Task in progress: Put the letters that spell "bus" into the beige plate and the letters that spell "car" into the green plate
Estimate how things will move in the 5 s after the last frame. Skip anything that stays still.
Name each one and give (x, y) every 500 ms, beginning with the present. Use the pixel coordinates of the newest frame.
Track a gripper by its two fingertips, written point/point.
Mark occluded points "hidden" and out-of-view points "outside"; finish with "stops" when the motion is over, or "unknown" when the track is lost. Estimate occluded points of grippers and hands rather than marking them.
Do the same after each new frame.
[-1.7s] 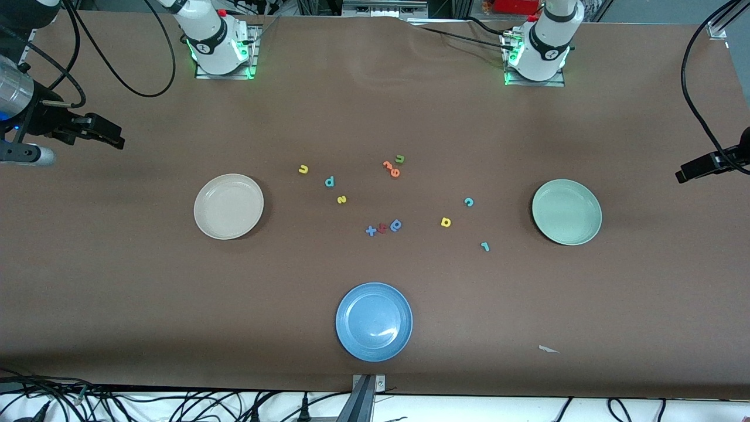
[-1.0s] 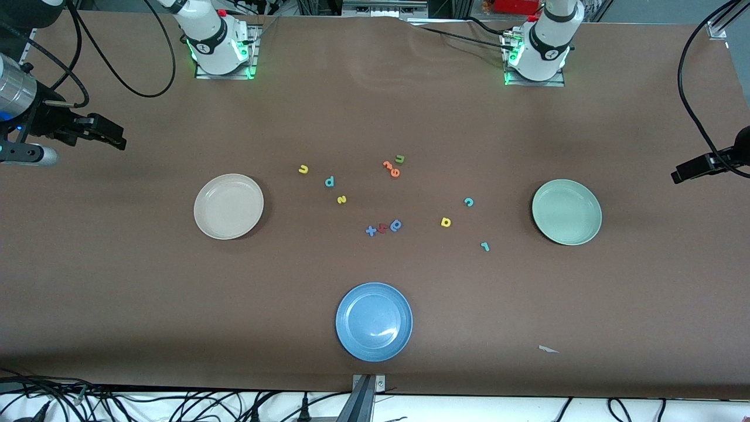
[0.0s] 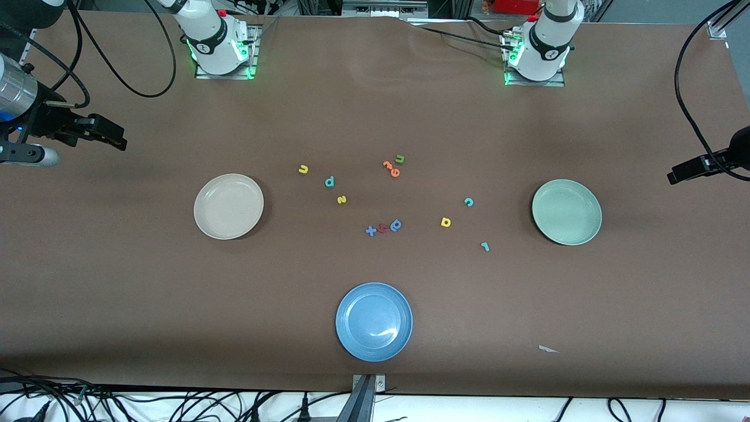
robot's left gripper: (670, 179)/(715, 168) (668, 180)/(712, 170) (664, 181)/(708, 171) (664, 181)/(708, 171) (663, 181)/(706, 171) (656, 182)/(700, 171) (655, 182)/(699, 171) (654, 183)/(697, 172) (617, 199)/(656, 185) (555, 228)/(585, 207) (514, 230)/(538, 208)

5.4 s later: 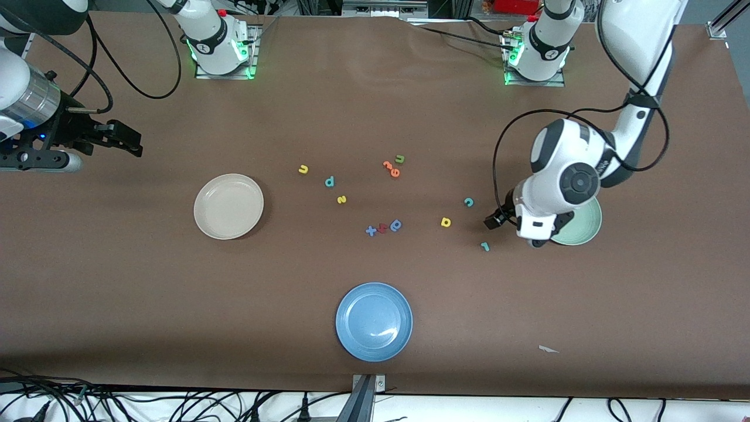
robot's left gripper: (490, 220)/(513, 200) (472, 204)/(495, 187) (465, 202)/(486, 187) (464, 204)/(482, 192) (466, 204)/(478, 195) (465, 206)/(476, 198) (468, 204)/(472, 202) (472, 207)/(474, 205) (526, 199)/(529, 197) (547, 193)/(550, 192) (543, 199)/(557, 194)
robot's right gripper: (96, 152)/(140, 153) (110, 148)/(155, 147) (147, 143)/(190, 139) (219, 155)/(256, 144) (261, 152)/(293, 138) (283, 157)/(306, 144) (289, 167)/(309, 154) (298, 169)/(315, 154) (293, 178)/(308, 162) (298, 178)/(307, 168) (300, 178)/(307, 170)

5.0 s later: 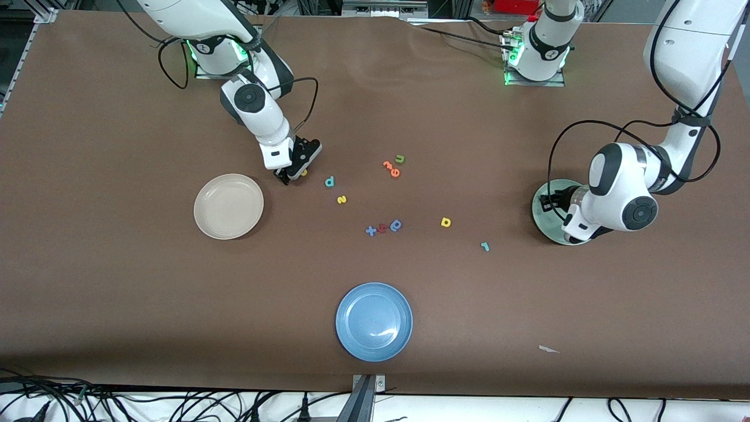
yellow letter u: (304, 172) (305, 176) (305, 176) (308, 178) (308, 178) (309, 179) (309, 181) (305, 181) (300, 182) (282, 185) (258, 189)
teal letter r: (484, 246) (484, 246) (484, 246) (484, 246) hidden hidden hidden hidden (551, 202) stops
robot's left gripper: (543, 198)/(556, 194) (532, 225)/(554, 209) (498, 253)/(513, 231) (485, 256)/(499, 235) (480, 253)/(490, 239) (484, 250)/(487, 245) (516, 235)/(520, 231) (559, 205)/(564, 202) (553, 204)/(558, 202) (552, 209)/(570, 200) (504, 220)/(529, 202)
robot's right gripper: (300, 178)/(307, 170) (299, 179)/(306, 172) (298, 177)/(304, 170) (300, 179)/(306, 171) (303, 181)/(309, 173) (303, 186)/(316, 171) (307, 184)/(316, 173) (311, 183)/(316, 176) (305, 183)/(311, 176) (267, 189)/(275, 182) (229, 193)/(237, 188)

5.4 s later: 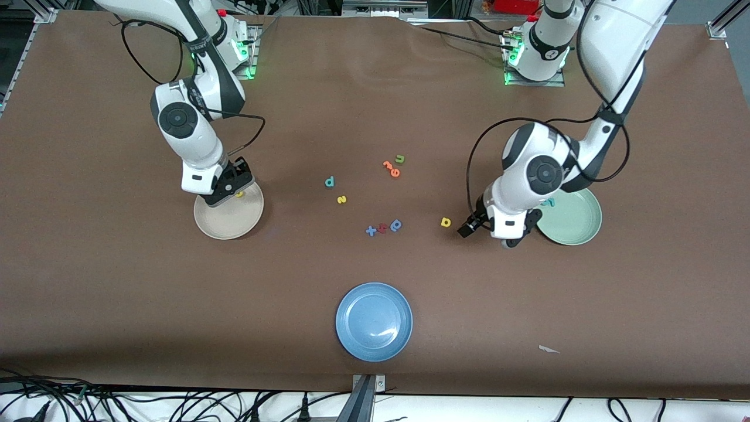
yellow letter a: (445, 222) (445, 222) hidden hidden hidden hidden hidden (461, 225) stops
robot's left gripper: (462, 230)/(483, 209) (448, 246)/(465, 223) (437, 239)/(454, 217) (435, 234)/(452, 213) (439, 229)/(448, 218) (447, 233)/(453, 224) (495, 225)/(496, 225) (538, 207)/(539, 206) (487, 225)/(501, 211) (460, 233)/(472, 218) (455, 233)/(467, 216)
robot's right gripper: (221, 197)/(242, 184) (262, 180)/(287, 170) (325, 173)/(347, 168) (321, 178)/(339, 176) (322, 178)/(338, 177) (324, 179)/(337, 178) (328, 181)/(334, 181) (327, 184)/(331, 184) (325, 187)/(340, 185) (330, 194)/(342, 192) (332, 195)/(341, 194)

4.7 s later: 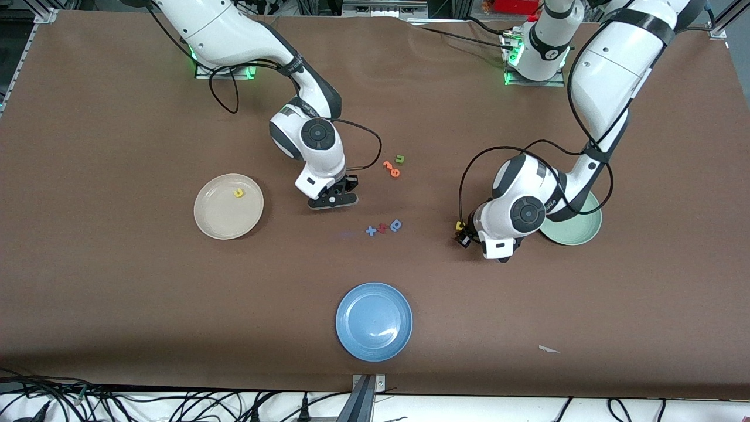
yellow letter a: (461, 225) (461, 225) hidden hidden hidden hidden (506, 222) (574, 199) (564, 203) (554, 207) (546, 210)
robot's left gripper: (459, 234)/(470, 218) (451, 231)/(463, 214) (453, 227)/(458, 220) (453, 228)/(460, 218) (455, 229)/(462, 218) (459, 229)/(465, 220) (502, 231)/(509, 223) (580, 200)/(590, 193) (582, 205)/(601, 193) (606, 217)/(634, 198) (643, 213)/(676, 195)
robot's right gripper: (332, 195)/(341, 193) (330, 195)/(339, 194) (295, 199)/(305, 198) (232, 217)/(242, 214) (232, 216)/(256, 209) (288, 197)/(314, 195) (332, 194)/(349, 195) (337, 196)/(352, 196) (337, 198)/(350, 198) (333, 201)/(346, 200) (327, 203)/(341, 202)

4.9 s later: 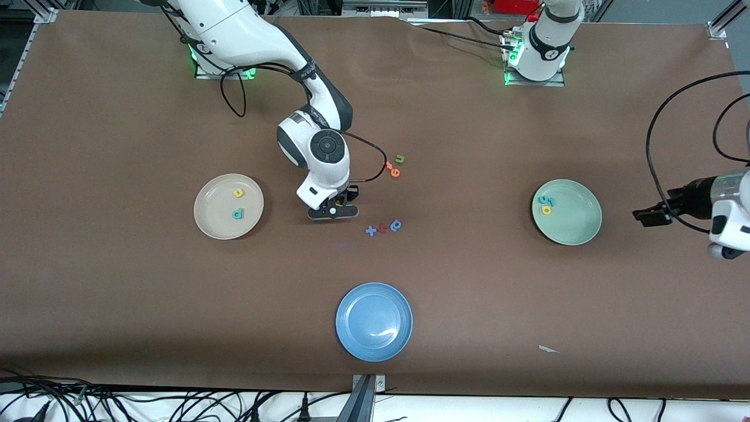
robot's left gripper: (635, 214)/(667, 195) (660, 208)/(698, 193) (676, 206)/(719, 196) (681, 203)/(725, 196) (688, 201)/(733, 196) (693, 200)/(742, 197) (693, 200)/(742, 197) (675, 201)/(724, 201) (673, 201)/(721, 201) (666, 201)/(715, 202) (656, 202)/(705, 203)
robot's right gripper: (327, 203)/(341, 202) (328, 203)/(341, 203) (330, 205)/(342, 204) (333, 205)/(341, 205) (324, 206)/(333, 205) (250, 219)/(259, 217) (219, 212)/(231, 208) (196, 211)/(228, 201) (171, 196)/(212, 186) (137, 182)/(180, 176) (85, 160)/(128, 165)

